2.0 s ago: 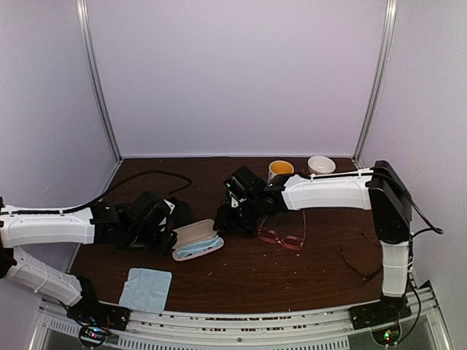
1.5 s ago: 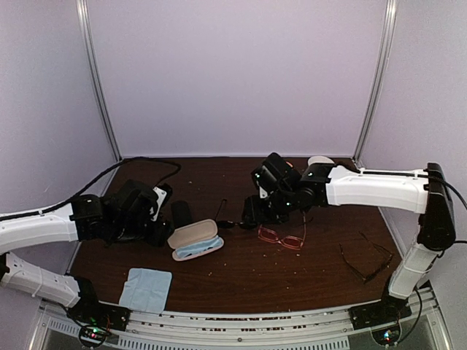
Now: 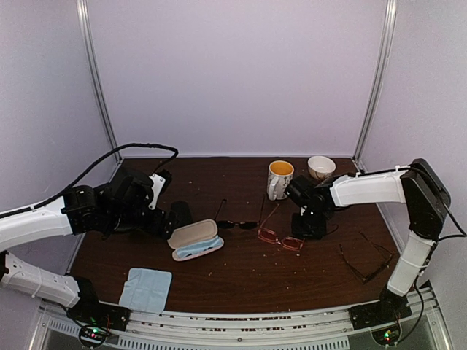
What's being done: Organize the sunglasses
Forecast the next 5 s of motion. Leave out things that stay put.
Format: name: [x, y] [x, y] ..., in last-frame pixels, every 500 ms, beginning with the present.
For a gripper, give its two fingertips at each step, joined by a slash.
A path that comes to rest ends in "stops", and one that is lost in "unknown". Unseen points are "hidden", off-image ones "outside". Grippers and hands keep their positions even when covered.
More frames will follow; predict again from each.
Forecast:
pink sunglasses: [282, 235] [282, 237] [286, 236] [291, 226] [283, 212] [259, 214] [245, 214] [243, 213] [246, 211] [251, 201] [253, 192]
robot's left gripper: [152, 206]/[179, 220] [152, 206]/[179, 220] [152, 207]/[179, 221] [153, 207]/[180, 221] [158, 200]/[185, 213] [174, 199]/[200, 211] [191, 199]/[215, 210] [199, 204]/[223, 216] [210, 207]/[232, 222] [200, 194]/[225, 210] [187, 193]/[213, 203]
robot's right gripper: [297, 236]/[308, 237] [301, 238]/[304, 239] [308, 232]/[309, 232] [314, 219]/[315, 219] [305, 202]/[306, 202] [285, 198]/[286, 197] [266, 198]/[267, 198] [265, 195]/[265, 195] [263, 192]/[264, 192] [269, 187]/[270, 187] [280, 172]/[281, 172]

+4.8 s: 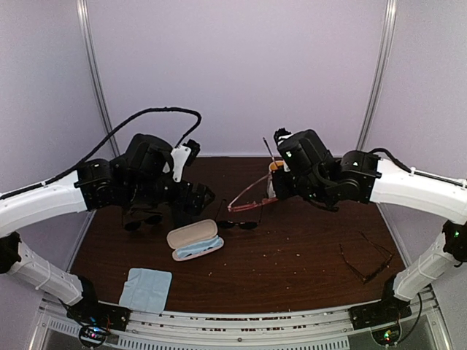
pink sunglasses: [254, 194] [252, 187] [250, 181] [245, 177] [243, 176] [245, 179] [244, 180] [242, 183] [242, 193] [241, 202] [236, 203]
robot's left gripper: [186, 185]/[214, 197] [201, 189]/[223, 196] [215, 189]/[234, 185] [225, 184]/[237, 176] [228, 185]/[234, 181] [227, 187]/[233, 183] [225, 185]/[232, 183] [219, 188]/[227, 187] [220, 194]/[229, 196] [220, 198]/[229, 201] [217, 199]/[226, 202]
robot's right gripper: [279, 175]/[280, 175] [277, 164]/[278, 163] [274, 164]/[275, 164] [268, 162]/[269, 162] [266, 162]/[267, 162] [266, 169]/[278, 169] [285, 172]/[303, 173] [280, 163]/[291, 164] [240, 167]/[242, 167] [232, 185]/[233, 185] [230, 195]/[232, 195]

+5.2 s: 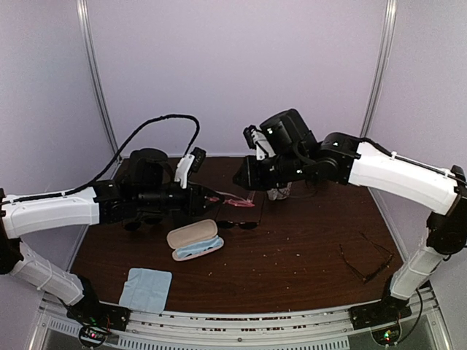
pink sunglasses: [233, 201] [231, 199] [234, 202] [231, 203] [233, 208] [236, 214] [240, 220] [242, 225] [244, 233] [253, 246] [250, 237]
robot's left gripper: [213, 195]/[222, 199] [205, 197]/[214, 201] [207, 199]/[216, 204] [211, 199]/[220, 204] [211, 201]/[220, 206] [214, 206]/[221, 213] [226, 209]/[229, 218] [228, 214]/[230, 222] [228, 216]/[229, 224] [209, 208]/[219, 226] [176, 202]/[194, 218]
robot's right gripper: [235, 178]/[239, 179] [295, 162]/[304, 164] [272, 179]/[279, 181] [239, 184]/[246, 186] [229, 200]/[235, 201] [249, 188]/[258, 188] [249, 212]/[254, 207] [238, 226]/[240, 223] [238, 227]/[239, 225] [246, 226]/[248, 224] [242, 216]/[244, 214]

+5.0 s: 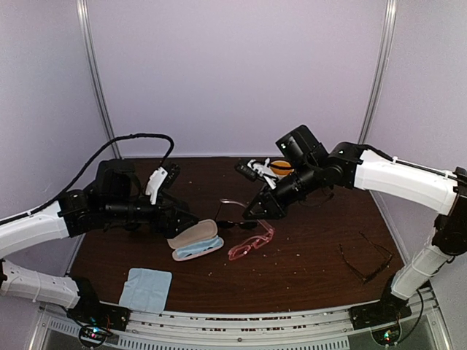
pink sunglasses: [252, 238] [221, 233] [196, 238] [197, 240] [198, 243] stops
robot's left gripper: [180, 203]/[197, 220] [143, 194]/[167, 202] [139, 200]/[163, 206] [140, 202]/[164, 207] [145, 205]/[168, 212] [147, 207]/[170, 213] [148, 207]/[170, 213] [147, 206]/[169, 212] [148, 209]/[170, 214] [151, 211]/[173, 217] [169, 209]/[183, 213]
robot's right gripper: [244, 217]/[246, 214] [218, 212]/[220, 209] [192, 215]/[193, 213] [189, 214]/[190, 211] [195, 222]/[195, 220] [199, 234]/[199, 231] [199, 242]/[199, 238] [200, 243]/[201, 238] [198, 246]/[199, 241] [197, 243]/[200, 233] [223, 232]/[230, 222]

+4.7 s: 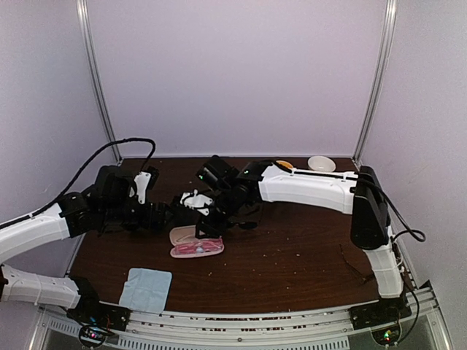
robot's left gripper: [154, 207]/[175, 213] [183, 211]/[193, 214] [198, 225]/[201, 226] [201, 231]/[203, 232] [199, 237]/[201, 238] [194, 224]/[205, 231] [193, 233]/[201, 240] [197, 236]/[202, 241] [202, 238]/[202, 239] [203, 232]/[203, 232] [203, 229]/[203, 229]
robot's right gripper: [198, 237]/[202, 225] [239, 228]/[247, 221] [240, 233]/[249, 228] [239, 235]/[247, 231] [238, 237]/[246, 232] [238, 236]/[246, 232] [239, 238]/[247, 234] [242, 242]/[249, 237] stops

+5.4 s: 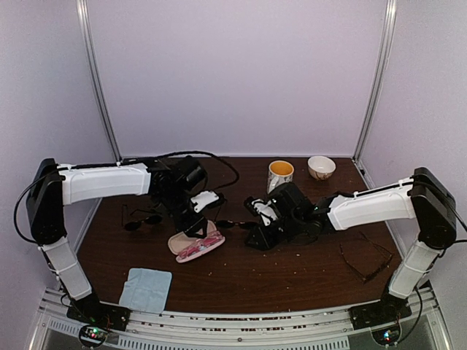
robot's left gripper: [199, 230]/[205, 237] [201, 240]/[204, 244] [201, 240]/[203, 241] [201, 236]/[203, 238] [202, 240]/[204, 242] [202, 244]/[203, 246] [205, 246]/[206, 248] [205, 239]/[211, 247] [201, 230]/[210, 241] [191, 209]/[203, 221] [161, 195]/[178, 203]

